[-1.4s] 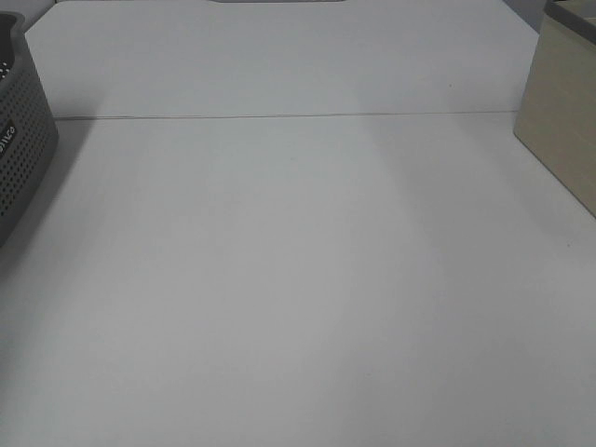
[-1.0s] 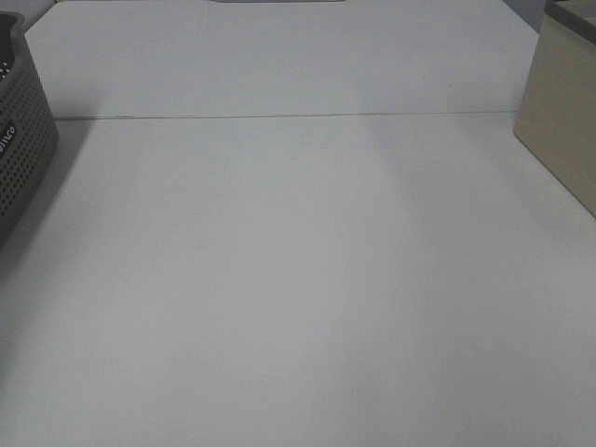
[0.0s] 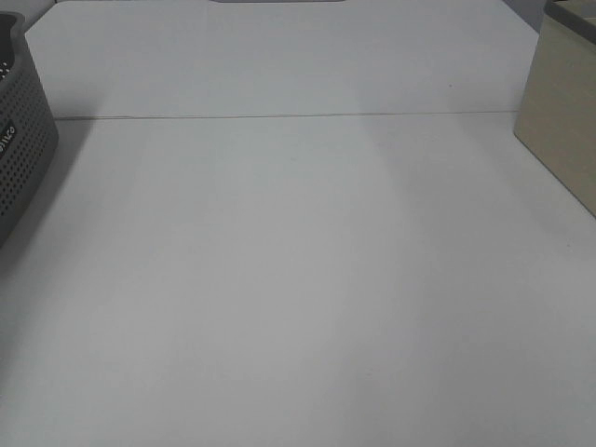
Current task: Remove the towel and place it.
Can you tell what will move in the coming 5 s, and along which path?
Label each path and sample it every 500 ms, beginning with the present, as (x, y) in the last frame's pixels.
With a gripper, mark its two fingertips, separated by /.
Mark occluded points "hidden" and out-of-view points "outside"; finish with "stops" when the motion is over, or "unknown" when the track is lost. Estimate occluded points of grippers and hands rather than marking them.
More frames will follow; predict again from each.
blue towel: hidden hidden hidden hidden hidden hidden (119, 82) (140, 85) (147, 88) (149, 90) (154, 93)
right gripper: outside outside outside outside outside outside (377, 117)/(393, 72) (327, 114)/(342, 79) (256, 110)/(265, 91) (216, 153)/(231, 132) (227, 157)/(233, 148)

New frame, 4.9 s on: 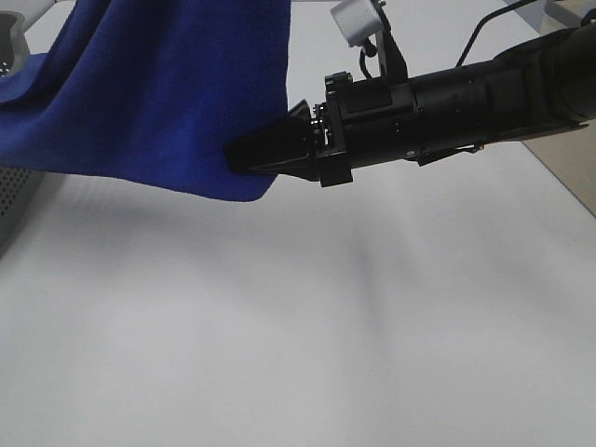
blue towel: (154, 92) (155, 97) (227, 89) (307, 100) (314, 103) (329, 104) (319, 106) (274, 94) (277, 85) (280, 76) (283, 72)

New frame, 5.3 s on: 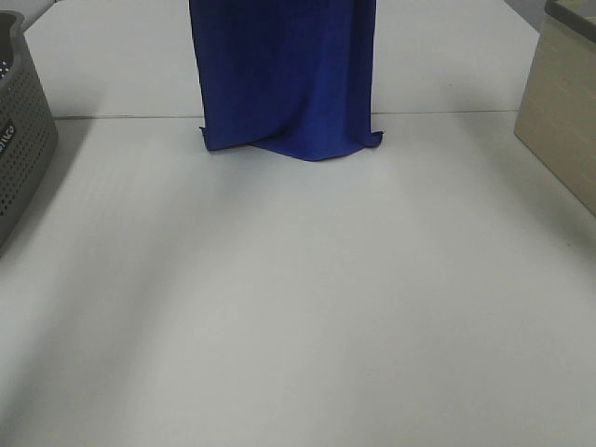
blue towel: (285, 74) (277, 76) (264, 78) (255, 80) (238, 88) (236, 119) (259, 181) (282, 243) (287, 300) (290, 318) (292, 322)

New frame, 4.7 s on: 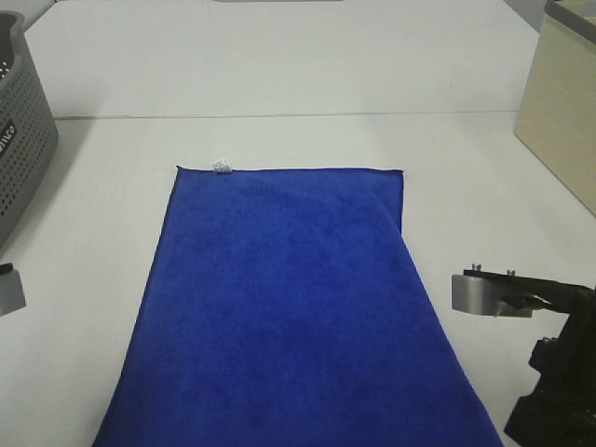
left gripper: outside outside outside outside outside outside outside outside outside (108, 335)/(146, 340) (91, 268)/(128, 276)
right gripper: outside outside outside outside outside outside outside outside outside (426, 351)/(475, 344) (436, 232)/(485, 241)

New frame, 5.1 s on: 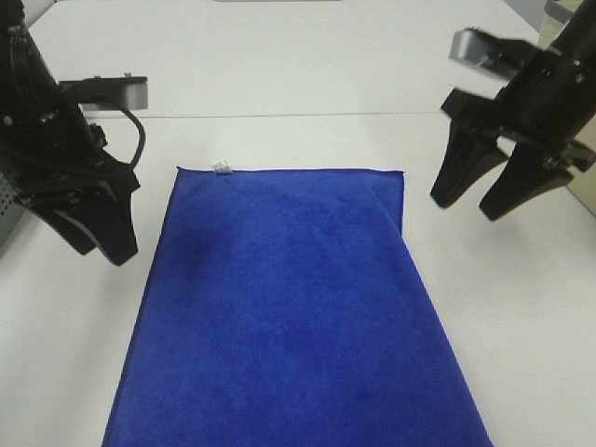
blue towel: (292, 322) (292, 322) (292, 322) (292, 322) (292, 322) (292, 322) (292, 322) (292, 322) (294, 322) (296, 317) (299, 300)
left gripper: (87, 251)/(124, 261) (83, 190)/(118, 190) (97, 167)/(133, 161) (120, 167)/(154, 158) (124, 182)/(158, 174) (127, 186)/(161, 178) (158, 188)/(190, 181) (182, 191)/(206, 186) (203, 194)/(214, 191) (217, 182)/(220, 180) (218, 138)/(222, 136)
right gripper: (439, 203)/(488, 215) (471, 127)/(515, 145) (465, 111)/(505, 129) (442, 137)/(479, 153) (427, 169)/(463, 185) (413, 181)/(447, 196) (390, 184)/(424, 197) (377, 185)/(402, 193) (370, 185)/(382, 189) (366, 172)/(370, 174) (370, 133)/(374, 135)

